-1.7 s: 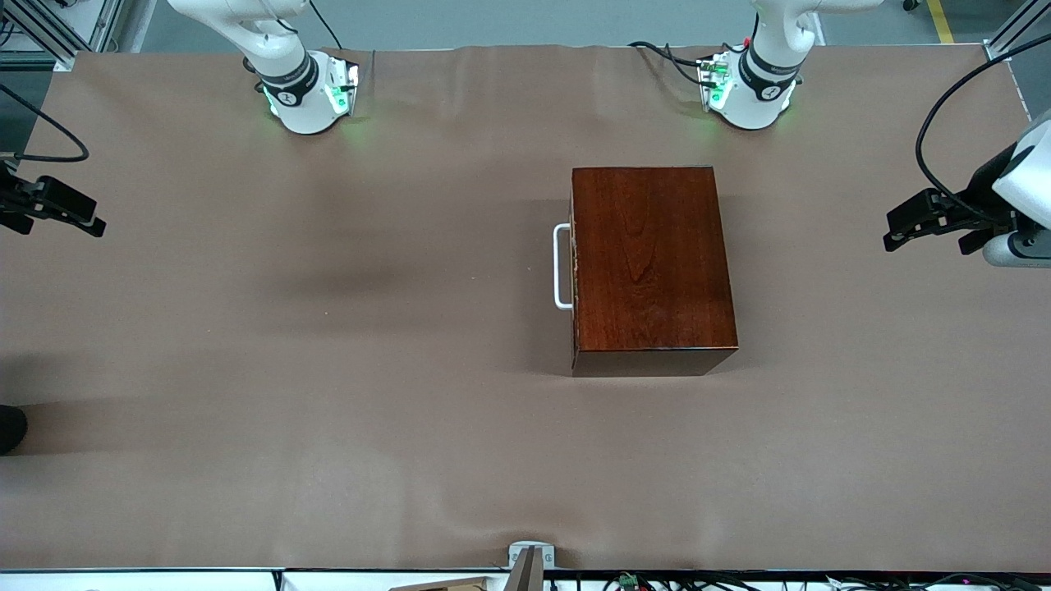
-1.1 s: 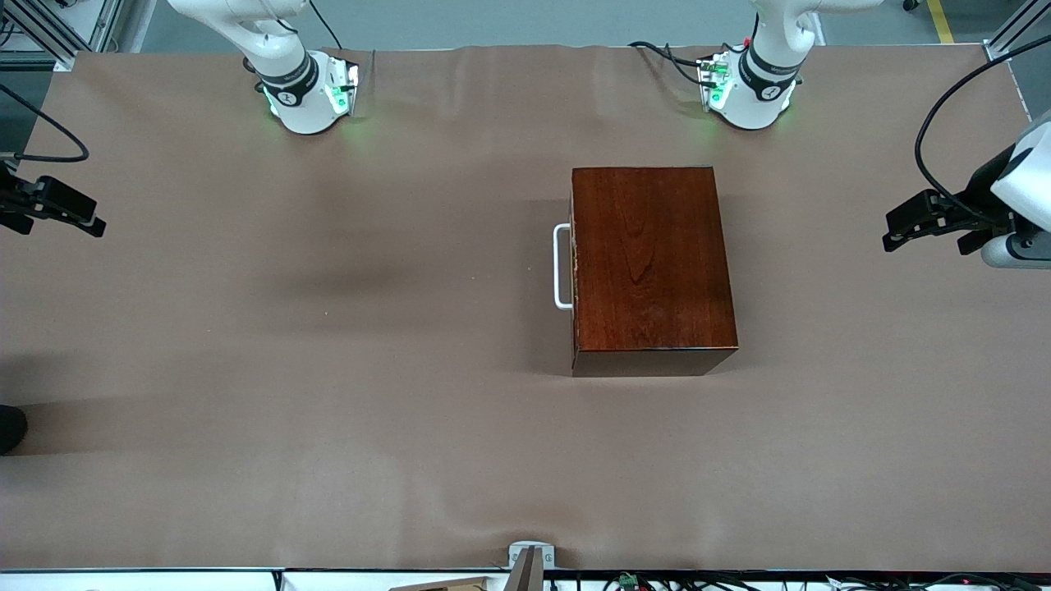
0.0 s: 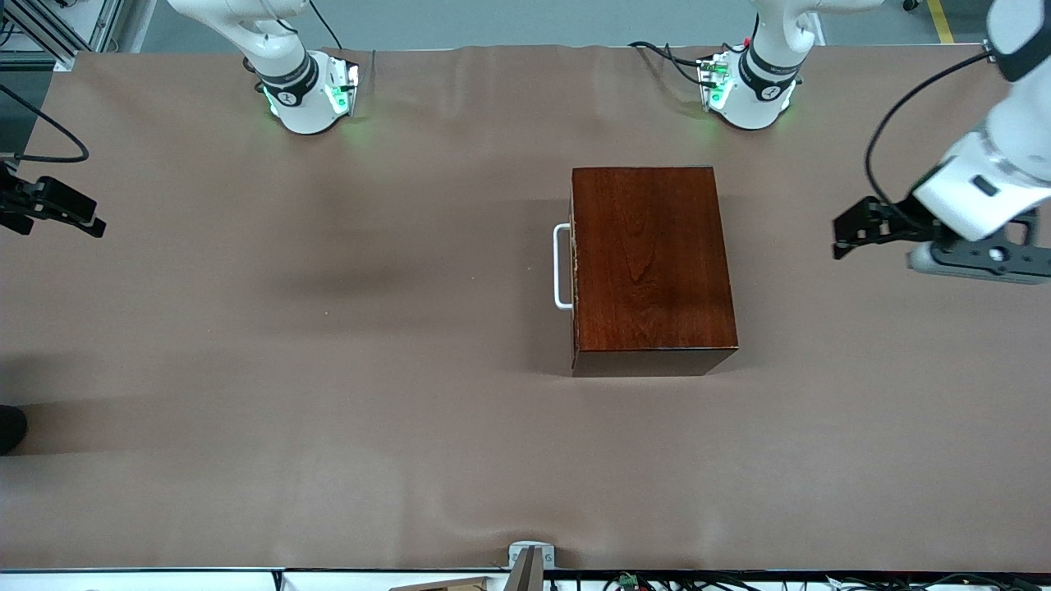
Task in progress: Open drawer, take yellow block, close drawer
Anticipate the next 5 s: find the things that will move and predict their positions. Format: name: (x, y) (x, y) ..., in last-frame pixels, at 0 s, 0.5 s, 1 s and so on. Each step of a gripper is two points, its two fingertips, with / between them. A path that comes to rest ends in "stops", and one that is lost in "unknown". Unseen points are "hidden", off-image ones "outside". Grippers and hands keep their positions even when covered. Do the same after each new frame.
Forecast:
wooden drawer with white handle: (640, 271) (640, 271) (640, 271) (640, 271) (640, 271) (640, 271) (640, 271) (640, 271) (635, 271) (625, 271) (616, 271)
robot's left gripper: (834, 254)/(902, 262) (658, 244)/(720, 246) (529, 240)/(587, 236) (503, 256)/(555, 248) (499, 258)/(547, 250) (505, 264)/(552, 257) (511, 270)/(558, 264) (514, 271)/(559, 266) (511, 274)/(556, 269) (502, 276)/(547, 272) (488, 273)/(533, 270)

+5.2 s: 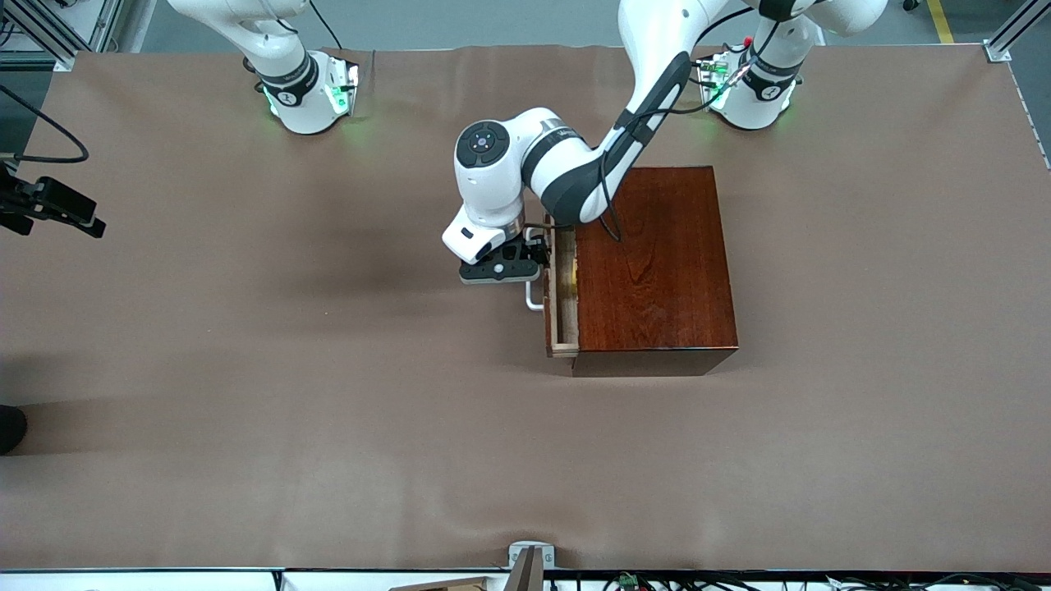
wooden drawer with white handle: (613, 271) (599, 271) (588, 271) (578, 271) (571, 271) stops
yellow block: (585, 276) (572, 276) (560, 277) (550, 277) (543, 277) stops
robot's left gripper: (483, 273)/(529, 270) (469, 273)/(515, 271) (459, 272)/(505, 272) (445, 270)/(491, 271) (435, 269)/(482, 270) (422, 263)/(470, 264) (481, 243)/(539, 235) (650, 233)/(715, 224) (769, 223)/(832, 211) (857, 238)/(921, 230) (876, 262)/(941, 257)
robot's right gripper: (33, 229)/(100, 232) (33, 229)/(100, 232) (32, 229)/(100, 232) (31, 231)/(98, 234) (30, 231)/(98, 234) (30, 231)/(98, 234) (38, 237)/(105, 240) (127, 292)/(190, 287) (221, 330)/(279, 318) (324, 333)/(375, 313) (406, 304)/(447, 269)

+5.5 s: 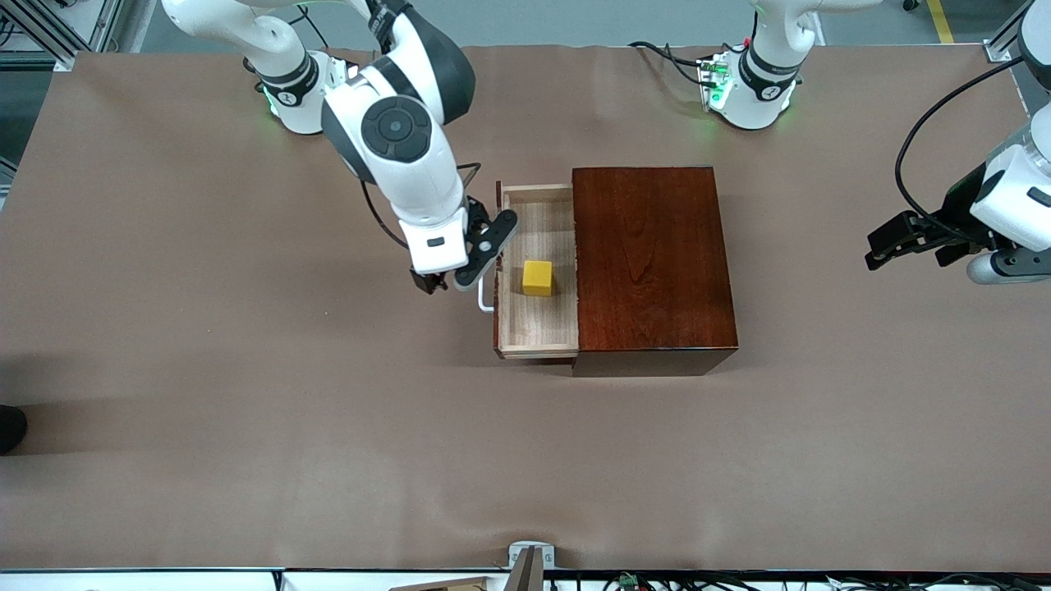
yellow block: (537, 277) (537, 277) (537, 277) (537, 277) (536, 278) (534, 279) (532, 280) (531, 282) (524, 287) (485, 302) (367, 343)
robot's right gripper: (442, 284)/(474, 243) (491, 298)/(507, 253) (533, 290)/(533, 247) (538, 297)/(538, 255) (539, 296)/(539, 255) (539, 291)/(539, 265) (537, 294)/(538, 270) (529, 299)/(531, 274) (525, 301)/(529, 274) (481, 314)/(492, 286) (353, 354)/(375, 326)

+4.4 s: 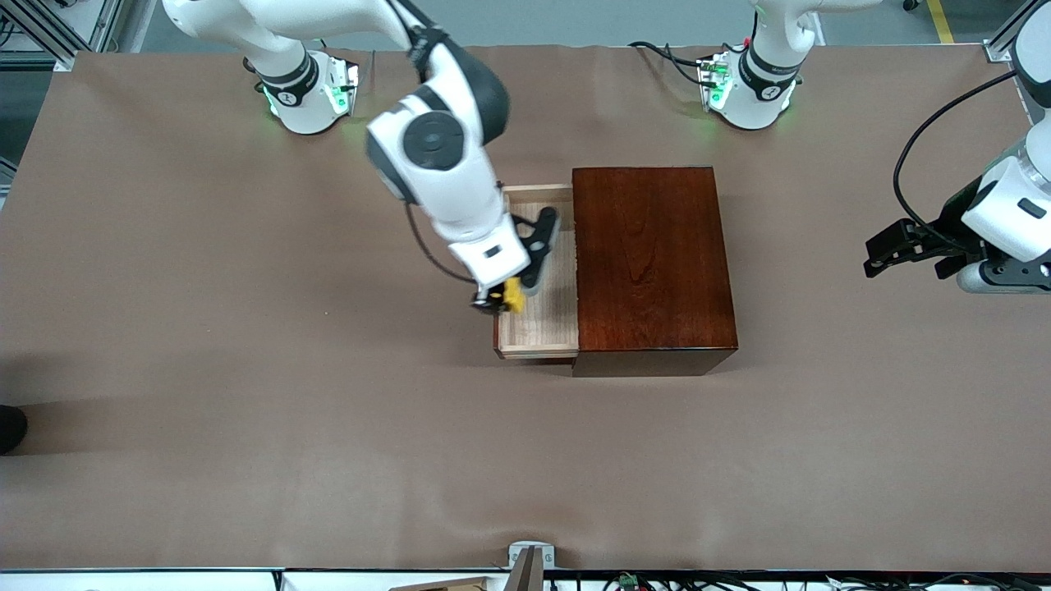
yellow block: (509, 294) (391, 334) (289, 355) (220, 353) (199, 350) (207, 359) (219, 371) (225, 373) (231, 374) stops
robot's left gripper: (870, 272)/(936, 273) (863, 272)/(930, 273) (791, 258)/(859, 268) (648, 188)/(708, 213) (538, 163)/(580, 201) (461, 196)/(482, 240) (477, 240)/(484, 283) (478, 248)/(482, 291) (472, 248)/(472, 290) (474, 247)/(473, 289) (481, 239)/(482, 282)
robot's right gripper: (503, 308)/(512, 280) (381, 344)/(401, 316) (260, 369)/(288, 346) (198, 362)/(228, 348) (179, 350)/(208, 349) (190, 361)/(217, 366) (203, 371)/(230, 376) (212, 376)/(238, 380) (215, 374)/(240, 378) (208, 373)/(249, 379) (198, 374)/(241, 381)

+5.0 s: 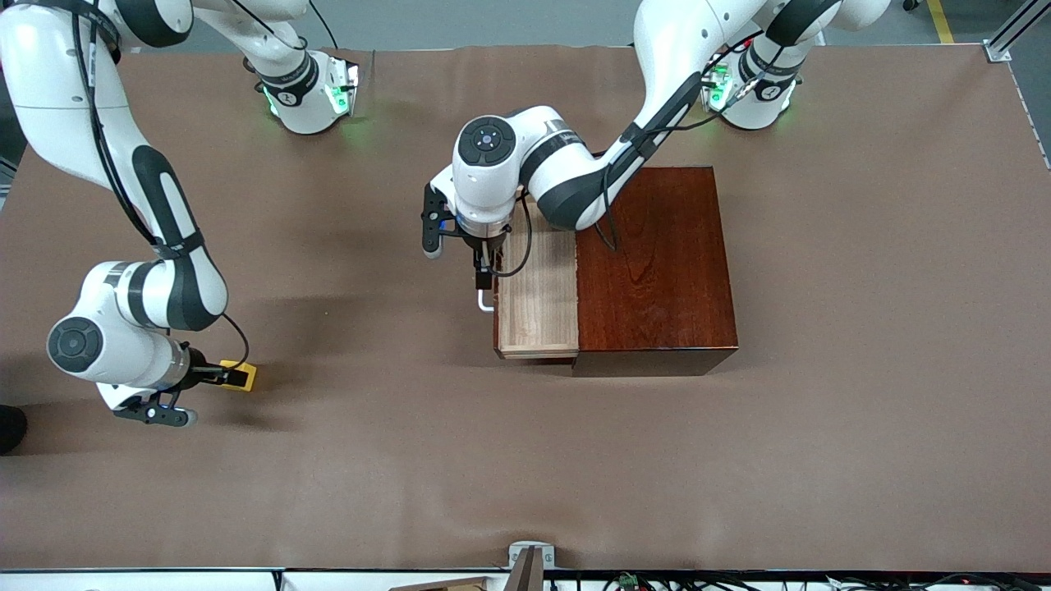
wooden drawer with white handle: (565, 271) (567, 271) (584, 271) (612, 271) (624, 271) (628, 271) (636, 271) stops
robot's left gripper: (481, 239)/(482, 282) (491, 236)/(489, 279) (508, 235)/(506, 279) (537, 248)/(536, 293) (553, 254)/(552, 300) (554, 255)/(552, 301) (561, 257)/(560, 303) (570, 257)/(570, 303) (571, 256)/(572, 303) (548, 281)/(557, 327) (541, 290)/(566, 336)
robot's right gripper: (197, 373)/(240, 380) (175, 359)/(222, 366) (156, 324)/(206, 332) (132, 283)/(187, 290) (89, 244)/(151, 246) (80, 208)/(143, 210) (87, 205)/(150, 209) (77, 207)/(141, 212) (52, 217)/(115, 225) stops

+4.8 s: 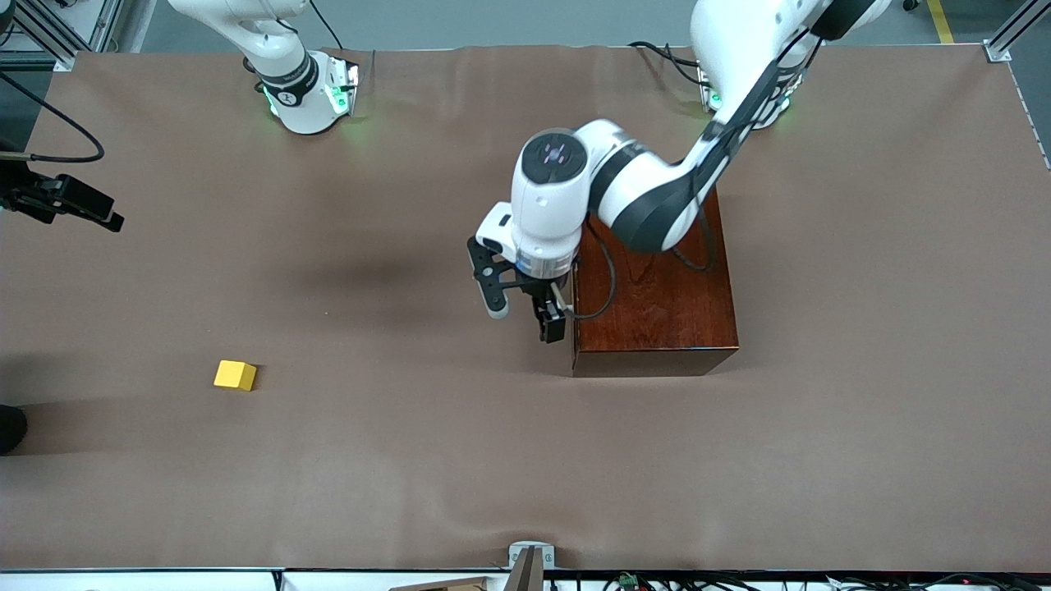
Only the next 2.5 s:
robot's left gripper: (528, 292)/(546, 337) (673, 291)/(726, 337) (849, 268)/(920, 303) (891, 238)/(964, 247) (878, 248)/(948, 248) (889, 233)/(959, 234)

